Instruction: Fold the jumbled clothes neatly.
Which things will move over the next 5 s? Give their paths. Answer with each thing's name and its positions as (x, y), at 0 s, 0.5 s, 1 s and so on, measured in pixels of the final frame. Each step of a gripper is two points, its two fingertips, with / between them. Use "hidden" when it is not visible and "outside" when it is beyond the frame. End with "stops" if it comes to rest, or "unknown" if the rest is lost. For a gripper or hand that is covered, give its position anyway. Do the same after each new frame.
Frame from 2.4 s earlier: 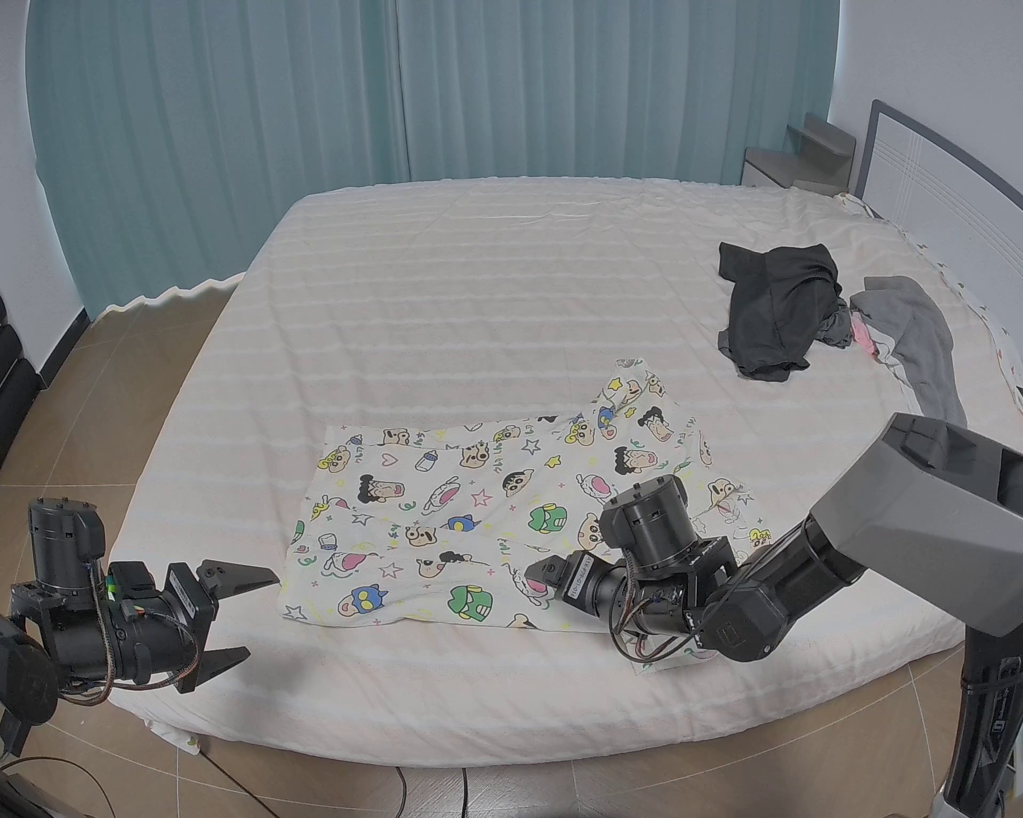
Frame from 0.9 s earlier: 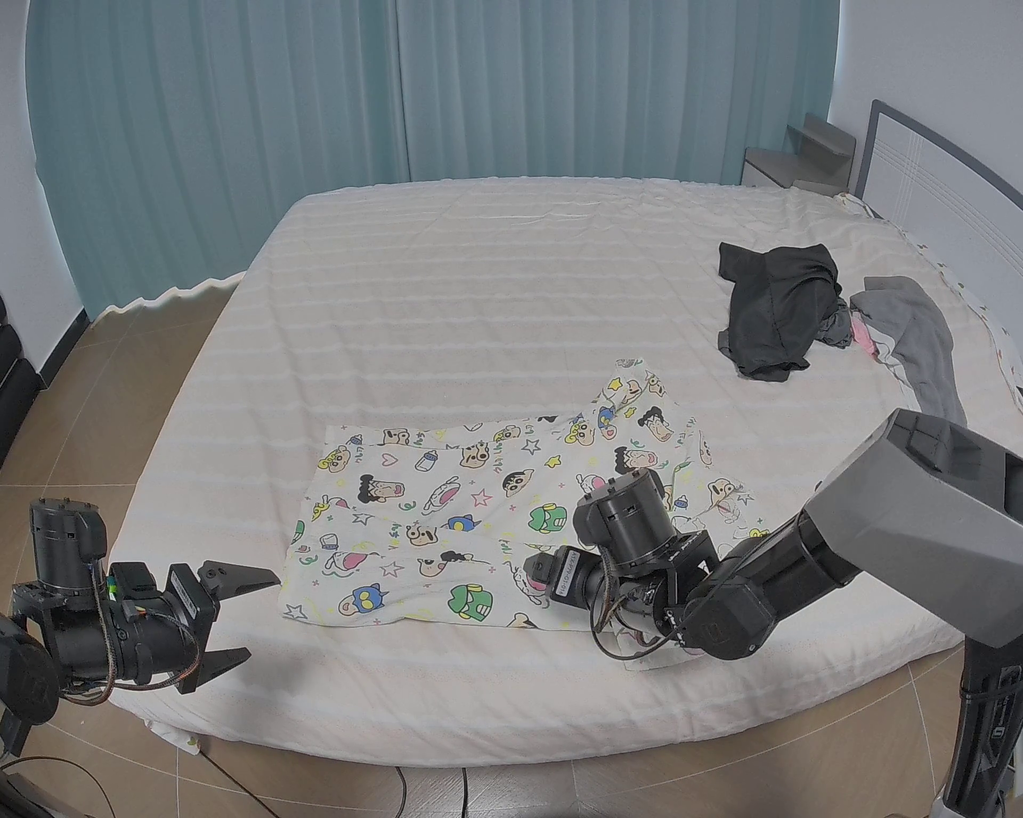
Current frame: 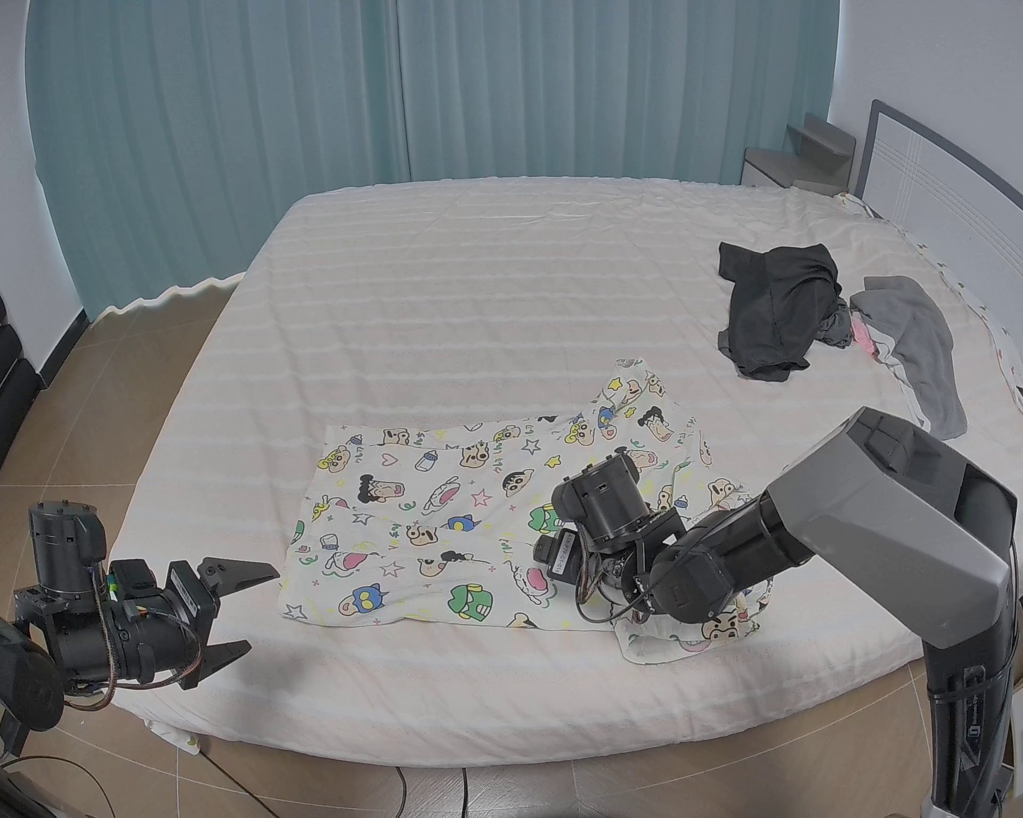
white cartoon-print shirt: (534, 524) (534, 524) (534, 524) (535, 550) (536, 582) (537, 604) (538, 626) stops
left gripper: (280, 574)/(251, 645) (281, 577)/(253, 647) (280, 569)/(253, 641) (281, 558)/(255, 634) (281, 545)/(257, 623) (280, 517)/(252, 597) (287, 506)/(246, 549) (316, 508)/(279, 536) (348, 511)/(323, 532) (356, 535)/(328, 548) (332, 518)/(317, 527)
right gripper: (534, 553)/(547, 574) (551, 526)/(567, 549) (614, 510)/(636, 535) (673, 524)/(705, 556) (722, 539)/(761, 574) (733, 553)/(771, 584) (735, 559)/(774, 589) (736, 571)/(773, 599) (737, 585)/(772, 610) (740, 580)/(774, 605) (710, 531)/(735, 552)

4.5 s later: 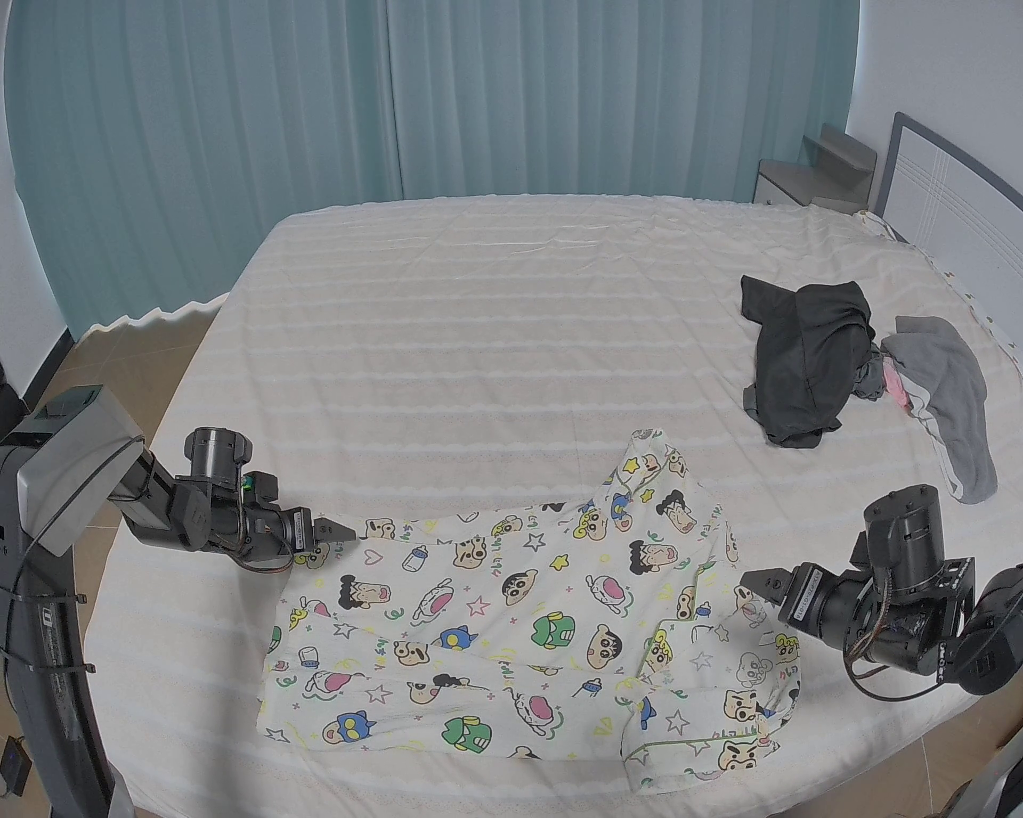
left gripper: (356, 535)/(328, 548) (332, 518)/(317, 527) (308, 502)/(305, 507) (293, 492)/(290, 497) (290, 491)/(285, 499) (295, 495)/(282, 511) (317, 500)/(300, 521) (340, 504)/(317, 530) (339, 506)/(324, 523) (324, 502)/(321, 507) (313, 488)/(310, 493)
right gripper: (740, 580)/(774, 605) (710, 531)/(735, 552) (683, 490)/(702, 509) (666, 483)/(688, 506) (656, 489)/(676, 508) (676, 502)/(681, 508) (675, 505)/(679, 510) (675, 507)/(678, 512) (675, 503)/(678, 508) (678, 493)/(681, 498) (686, 477)/(689, 482)

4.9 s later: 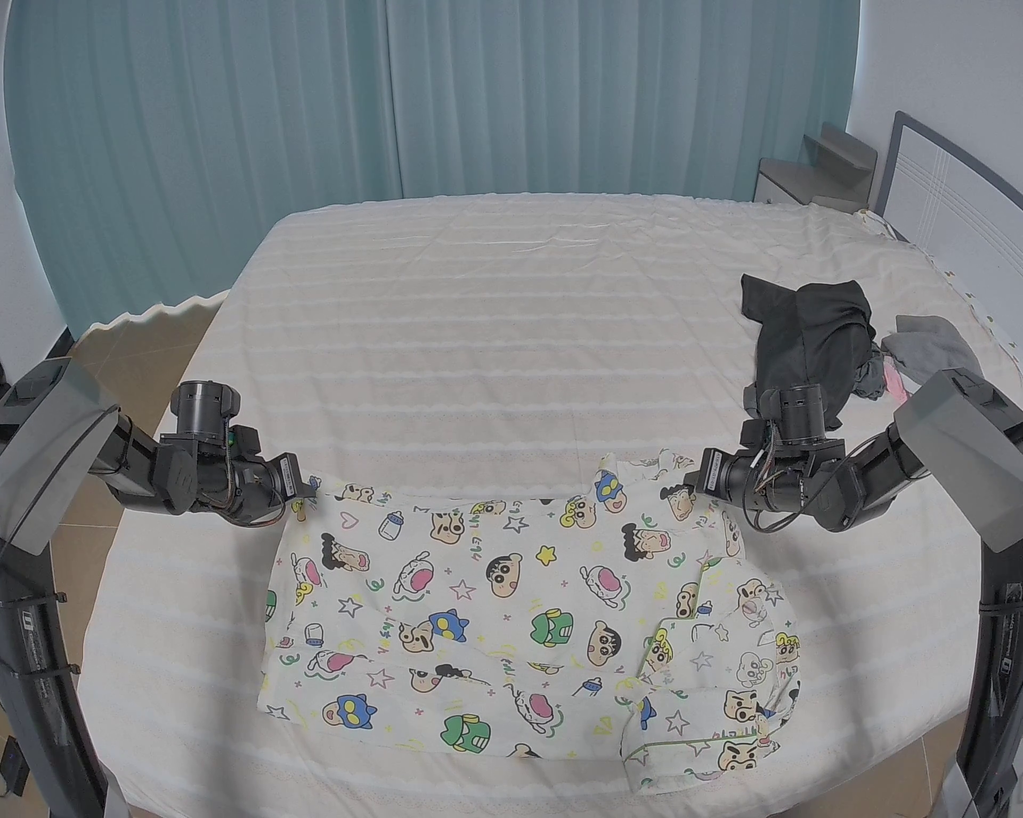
white cartoon-print shirt: (532, 620) (529, 616) (527, 623) (529, 641) (532, 660) (535, 673) stops
left gripper: (315, 490)/(312, 495) (307, 477)/(305, 482) (299, 489)/(297, 494) (289, 513)/(288, 518) (288, 546)/(286, 551) (289, 582)/(288, 586) (293, 600)/(292, 605) (315, 601)/(290, 614) (273, 531)/(245, 579) (243, 496)/(216, 568) (255, 539)/(229, 610)
right gripper: (684, 478)/(687, 482) (694, 474)/(698, 479) (705, 489)/(708, 494) (714, 540)/(716, 545) (724, 583)/(726, 588) (726, 642)/(727, 647) (722, 670)/(723, 675) (712, 675)/(734, 681) (707, 625)/(736, 639) (684, 589)/(715, 609) (632, 591)/(664, 611)

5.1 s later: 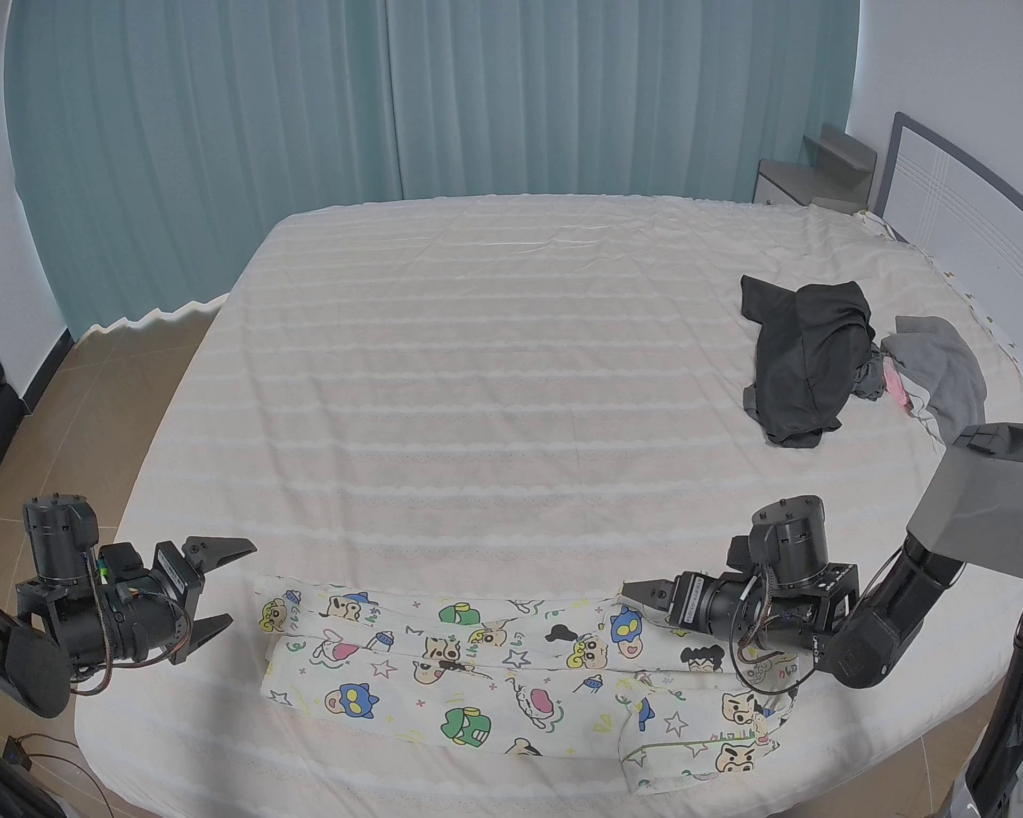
left gripper: (257, 548)/(232, 618) (260, 556)/(234, 626) (263, 564)/(237, 633) (264, 567)/(238, 636) (266, 570)/(239, 638) (270, 575)/(243, 641) (275, 580)/(248, 646) (279, 583)/(252, 650) stops
right gripper: (622, 591)/(654, 612) (648, 593)/(678, 615) (674, 594)/(703, 617) (665, 596)/(693, 618) (651, 579)/(679, 600) (648, 573)/(677, 593) (644, 582)/(673, 601) (644, 589)/(671, 609) (651, 602)/(675, 620) (655, 619)/(680, 634) (669, 616)/(690, 629)

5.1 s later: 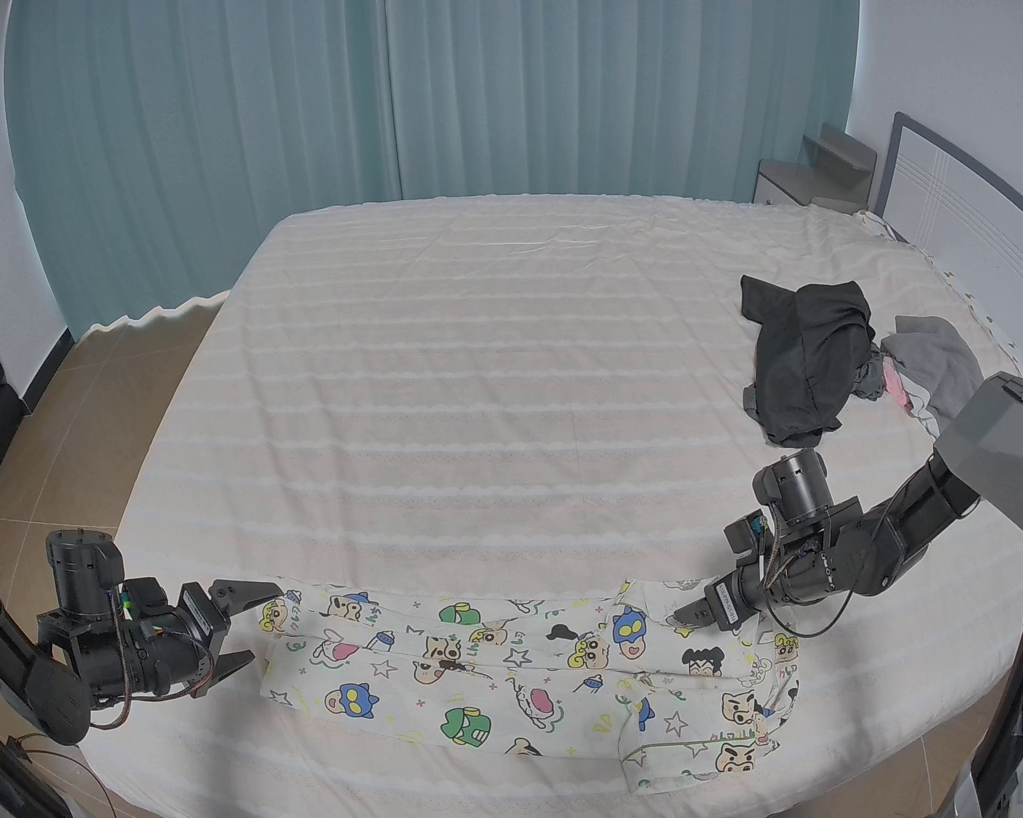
left gripper: (281, 590)/(254, 655) (281, 590)/(254, 655) (281, 588)/(254, 653) (281, 587)/(254, 652) (280, 575)/(251, 639) (288, 569)/(247, 614) (294, 567)/(243, 598) (317, 576)/(267, 615) (330, 581)/(274, 626) (331, 570)/(275, 621) (332, 570)/(277, 623)
right gripper: (673, 615)/(692, 628) (706, 613)/(710, 618) (705, 596)/(718, 607) (704, 579)/(726, 597) (702, 562)/(734, 586) (737, 575)/(762, 598) (767, 586)/(786, 607) (769, 586)/(786, 606) (769, 586)/(785, 604) stops

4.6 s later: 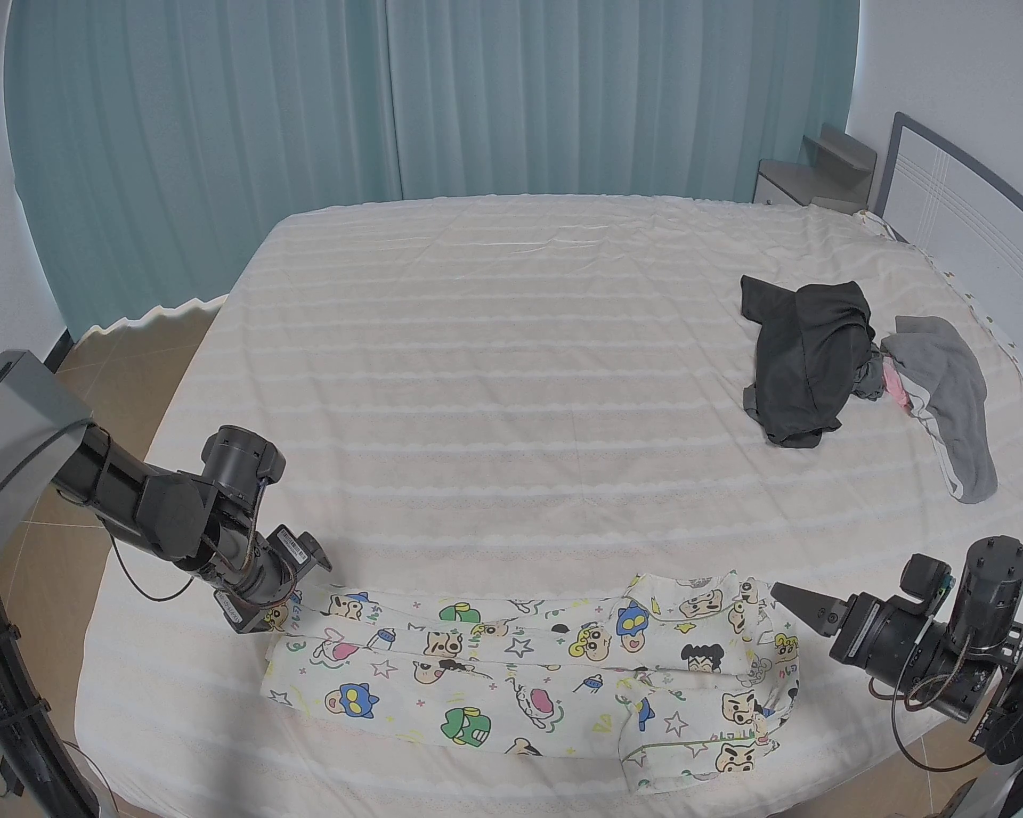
left gripper: (331, 567)/(275, 620) (332, 571)/(278, 624) (334, 574)/(281, 627) (329, 579)/(285, 624) (311, 598)/(296, 613) (320, 588)/(289, 620) (328, 576)/(286, 623) (317, 598)/(301, 614) (311, 598)/(304, 604) (307, 593)/(301, 599) (317, 616)/(281, 630)

